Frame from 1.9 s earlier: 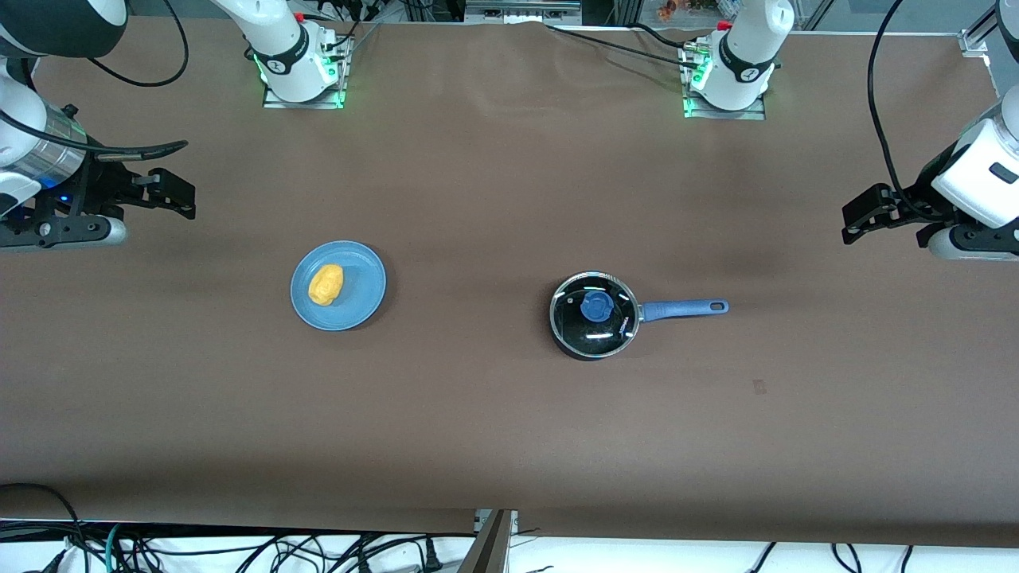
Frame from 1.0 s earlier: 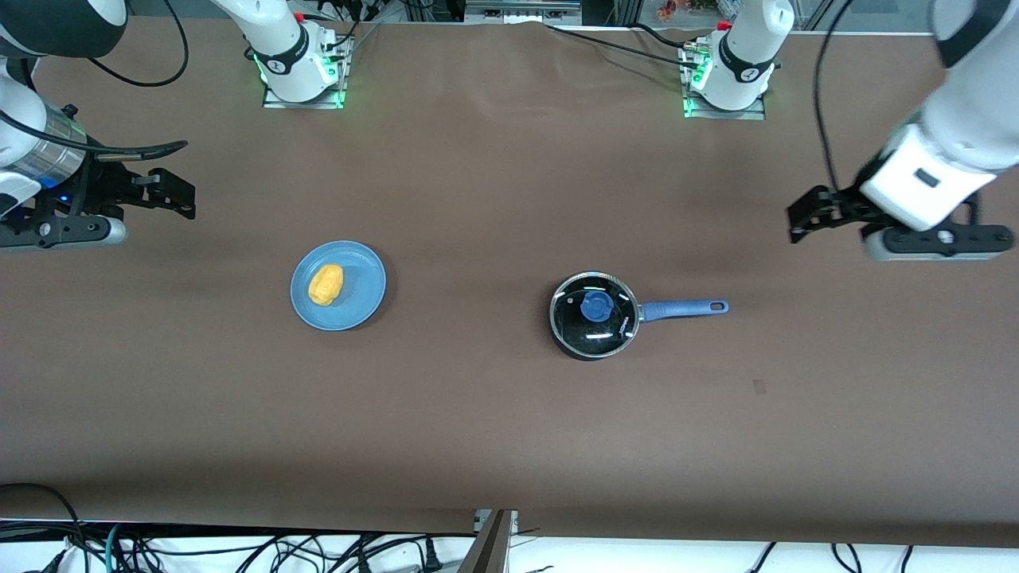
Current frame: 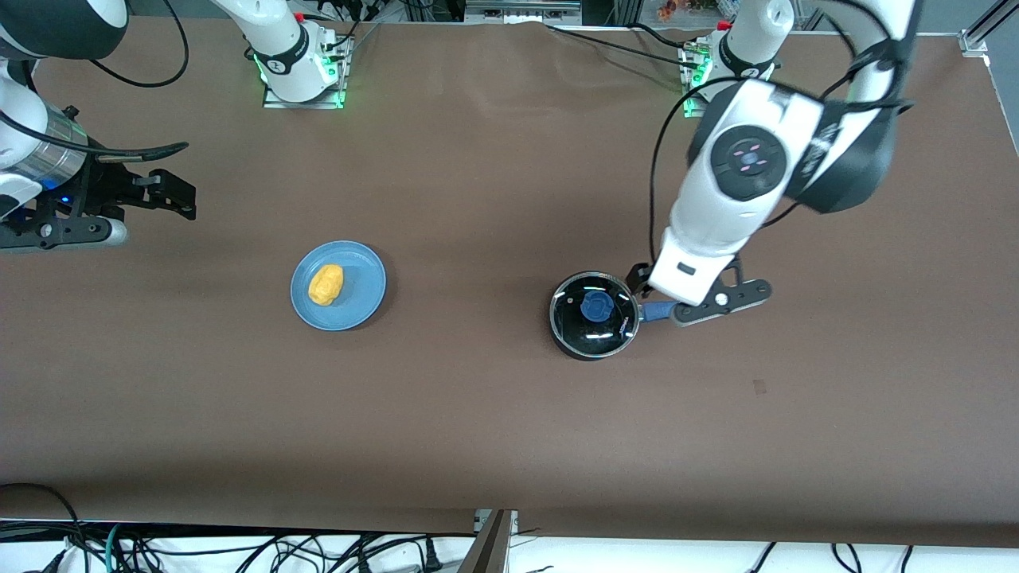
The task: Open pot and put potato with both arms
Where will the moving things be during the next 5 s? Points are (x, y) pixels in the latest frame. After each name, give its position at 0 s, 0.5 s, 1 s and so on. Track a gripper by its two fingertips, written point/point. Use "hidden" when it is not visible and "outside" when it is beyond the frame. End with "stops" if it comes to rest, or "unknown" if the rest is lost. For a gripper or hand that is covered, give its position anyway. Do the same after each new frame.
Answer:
robot's left gripper: (644, 291)/(697, 276) (611, 320)/(658, 302) (598, 332)/(641, 314) (578, 321)/(619, 301) (573, 318)/(612, 297) (573, 316)/(613, 296) (571, 314)/(609, 294) (576, 314)/(607, 298) (578, 313)/(603, 300) (583, 312)/(601, 303) (588, 316)/(606, 307)

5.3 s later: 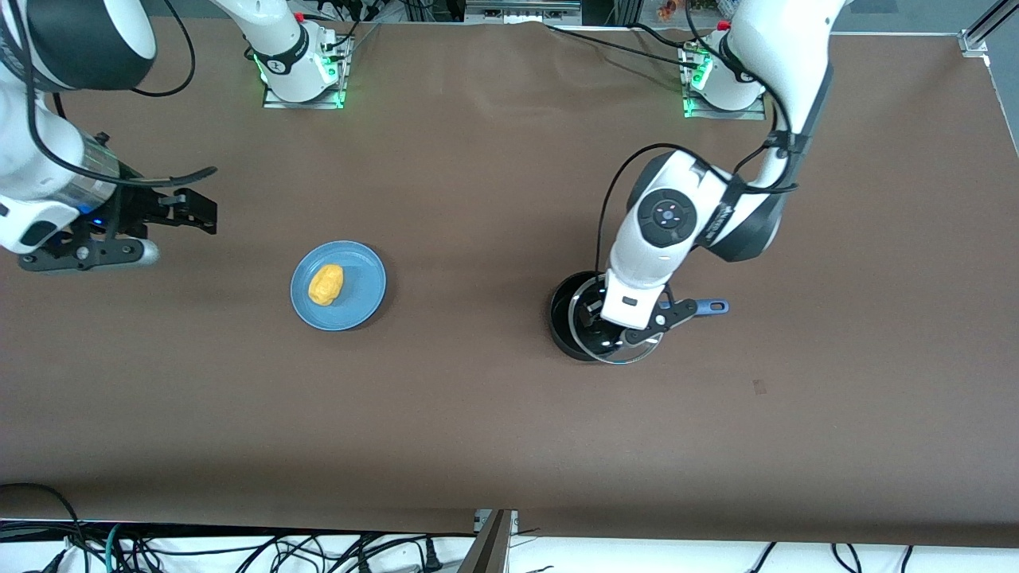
glass lid with blue knob: (616, 318) (683, 313) (749, 307) (819, 308) (817, 316) (806, 317) (801, 318) stops
yellow potato: (326, 285) (326, 285) (326, 285) (326, 285) (326, 285) (326, 285) (327, 287) (328, 289) (347, 289) (399, 290) (482, 303)
robot's left gripper: (600, 316)/(619, 307) (651, 306)/(673, 298) (731, 298)/(755, 292) (812, 304)/(836, 300) (805, 311)/(826, 308) (790, 312)/(810, 309) (788, 311)/(808, 308) (787, 312)/(805, 310) (784, 315)/(803, 312) (784, 316)/(809, 313) (785, 319)/(823, 314)
robot's right gripper: (148, 233)/(211, 228) (171, 246)/(231, 240) (212, 271)/(265, 273) (258, 282)/(303, 295) (304, 277)/(343, 293) (312, 276)/(349, 292) (307, 274)/(345, 290) (315, 279)/(338, 289) (315, 290)/(340, 300) (388, 280)/(411, 296) (477, 292)/(491, 313)

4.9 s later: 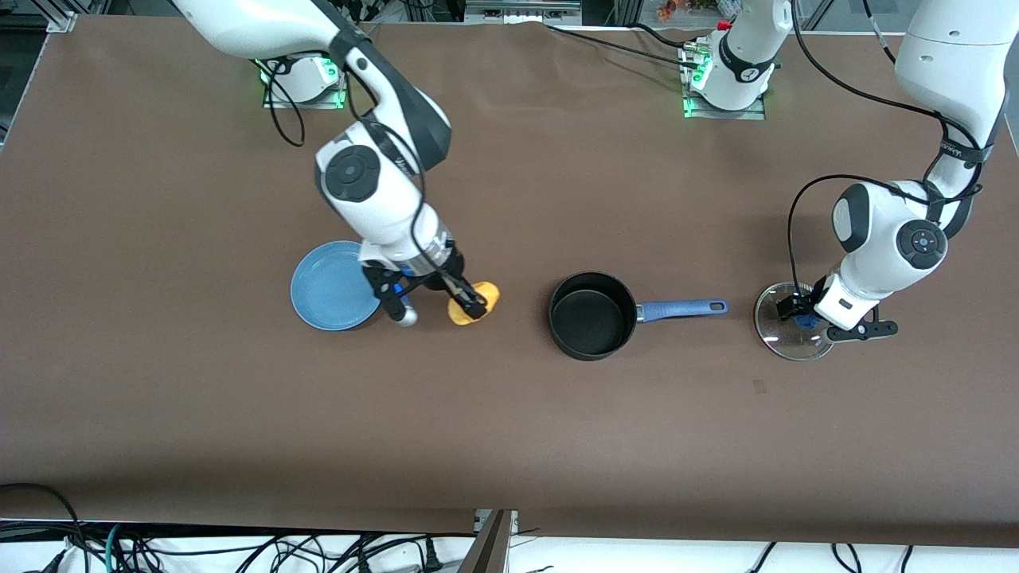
yellow potato: (473, 302) (521, 304) (563, 303) (571, 304) (583, 308) (592, 322) stops
robot's left gripper: (783, 318)/(821, 313) (804, 316)/(845, 311) (823, 306)/(868, 300) (861, 292)/(913, 283) (894, 269)/(953, 259) (876, 265)/(937, 254) (874, 274)/(935, 264) (860, 289)/(918, 279) (856, 295)/(911, 288) (851, 290)/(906, 283) (844, 285)/(898, 278)
robot's right gripper: (466, 292)/(481, 313) (517, 292)/(528, 314) (557, 293)/(568, 314) (565, 291)/(576, 310) (577, 301)/(588, 320) (581, 300)/(596, 324) (529, 295)/(556, 326) (392, 287)/(440, 304) (215, 270)/(278, 265) (133, 235)/(199, 230) (99, 200)/(168, 197)

